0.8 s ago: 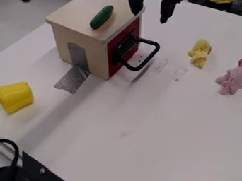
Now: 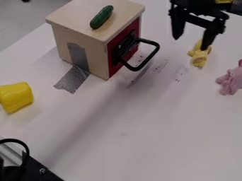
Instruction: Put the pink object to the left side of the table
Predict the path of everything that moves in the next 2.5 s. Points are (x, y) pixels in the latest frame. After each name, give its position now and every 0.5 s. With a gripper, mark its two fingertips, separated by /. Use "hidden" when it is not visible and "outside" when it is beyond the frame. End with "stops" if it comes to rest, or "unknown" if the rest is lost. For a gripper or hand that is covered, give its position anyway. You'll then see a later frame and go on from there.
pink plush toy: (234, 79) (234, 79) (234, 79) (234, 74) (209, 56) (119, 76)
black robot gripper: (176, 39)/(203, 50) (196, 62)/(220, 75) (215, 86)/(237, 99) (220, 88)/(229, 93) (189, 69)/(195, 73) (99, 96)/(105, 100)

